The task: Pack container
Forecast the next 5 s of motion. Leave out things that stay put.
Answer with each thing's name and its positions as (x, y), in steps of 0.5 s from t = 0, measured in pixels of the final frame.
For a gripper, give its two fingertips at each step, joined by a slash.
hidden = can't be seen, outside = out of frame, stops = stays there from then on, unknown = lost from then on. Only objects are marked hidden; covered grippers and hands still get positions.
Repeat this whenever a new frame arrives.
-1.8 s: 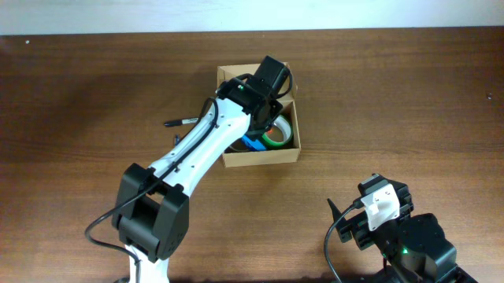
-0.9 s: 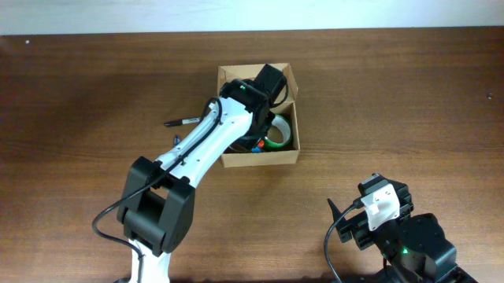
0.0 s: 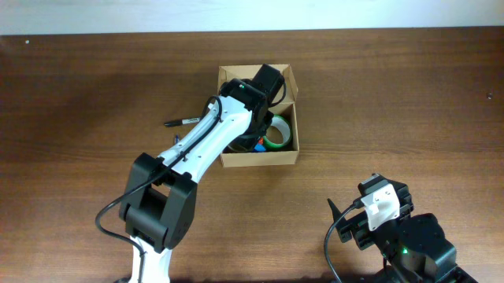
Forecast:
orange stapler: (252, 132) (255, 131) (257, 128) (257, 119) hidden (257, 117) stops
robot's left gripper: (248, 142)/(256, 131) (255, 140)/(263, 128) (257, 136)/(267, 124) (255, 127)/(265, 116) (257, 121)/(268, 108) (246, 127)/(258, 114) (151, 150)/(179, 113) (135, 151)/(169, 127) (148, 155)/(185, 146) (162, 168)/(188, 162) (170, 166)/(188, 163)

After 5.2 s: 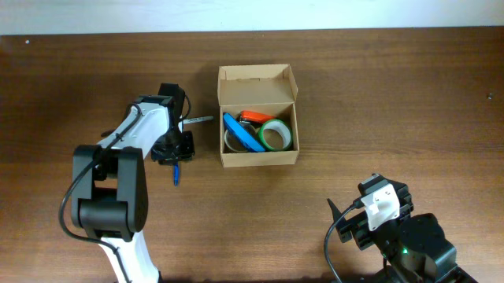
blue pen: (176, 160) (178, 160) (181, 153) (202, 128) (254, 113) (255, 126) (256, 138) (255, 141) hidden hidden hidden
robot's left gripper: (174, 165)/(185, 163) (178, 164)/(180, 164) (178, 158)/(179, 158) (207, 121)/(208, 121) (253, 115)/(254, 114) (255, 138)/(256, 137) (254, 142)/(254, 141) (254, 146)/(255, 143) (254, 149)/(256, 139) (255, 148)/(257, 138) (266, 152)/(269, 143)

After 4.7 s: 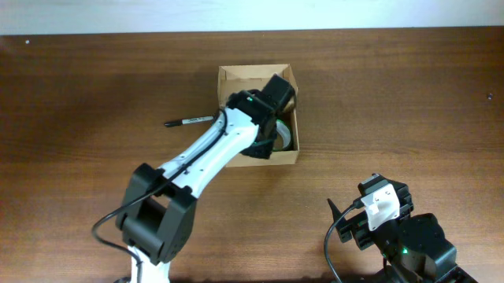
robot's left gripper: (261, 150)/(263, 140) (270, 147)/(273, 137) (281, 124)/(286, 114) (225, 136)/(235, 118) (168, 136)/(171, 98) (185, 137)/(180, 109) (184, 142)/(179, 120) (183, 135)/(182, 127) (183, 134)/(182, 128) (194, 134)/(192, 121) (193, 133)/(193, 125)

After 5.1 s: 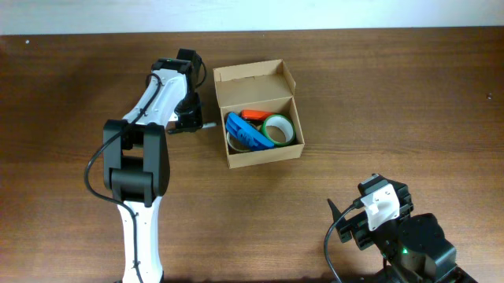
grey marker with black cap: (191, 128) (185, 121) (203, 112) (239, 112) (256, 119) (260, 126) (258, 128) (255, 129) stops
robot's left gripper: (193, 131)/(193, 128) (187, 128)/(187, 126) (192, 110)/(192, 108) (248, 113)/(249, 112) (262, 129)/(263, 127) (260, 135)/(265, 123) (252, 136)/(259, 122) (229, 138)/(247, 115) (191, 142)/(226, 104) (175, 142)/(208, 102) (142, 126)/(163, 87)
robot's right gripper: (330, 200)/(372, 177) (330, 200)/(372, 177) (330, 200)/(372, 177) (330, 200)/(372, 177) (330, 200)/(372, 177) (330, 200)/(371, 177) (330, 200)/(371, 177) (330, 200)/(371, 177) (330, 200)/(372, 177) (330, 184)/(375, 164) (307, 102)/(355, 87)

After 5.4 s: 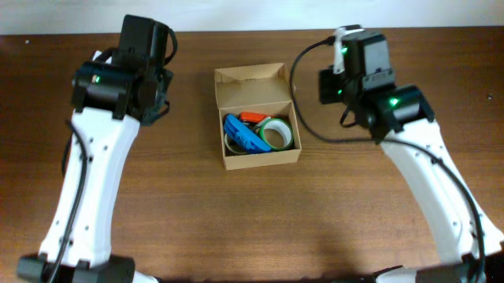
cardboard box with hinged lid: (257, 116) (257, 116) (257, 116) (257, 116) (257, 113) (258, 111) (258, 114) (258, 118) (260, 133) stops
robot's left gripper: (148, 94)/(148, 94) (158, 94)/(158, 94) (196, 101)/(196, 101) (219, 101)/(219, 101) (228, 99)/(228, 99) (231, 95)/(231, 95) (234, 76)/(234, 76) (238, 78)/(238, 78) (231, 94)/(231, 94) (214, 100)/(214, 100) (205, 98)/(205, 98)
robot's right gripper: (332, 72)/(334, 72) (344, 75)/(344, 75) (320, 88)/(320, 88) (298, 92)/(298, 92) (290, 86)/(290, 86) (286, 86)/(286, 86) (290, 79)/(290, 79) (294, 77)/(294, 77) (286, 104)/(286, 104) (261, 133)/(261, 133) (257, 143)/(257, 143)

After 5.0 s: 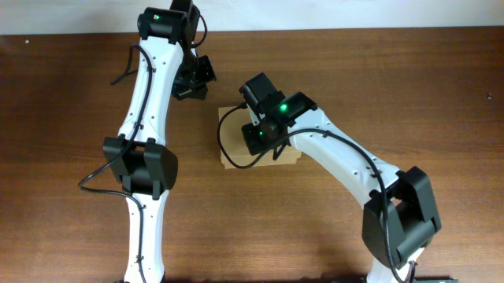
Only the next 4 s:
robot's left gripper: (205, 98)/(205, 98) (196, 101)/(213, 94) (179, 88)/(218, 73) (129, 82)/(181, 69) (101, 175)/(155, 164) (101, 243)/(151, 239) (101, 249)/(150, 246) (95, 253)/(145, 246) (102, 213)/(149, 203)
robot's right gripper: (257, 143)/(257, 143) (240, 147)/(260, 140) (238, 139)/(275, 124) (304, 140)/(349, 114) (353, 201)/(400, 169) (363, 236)/(408, 206) stops

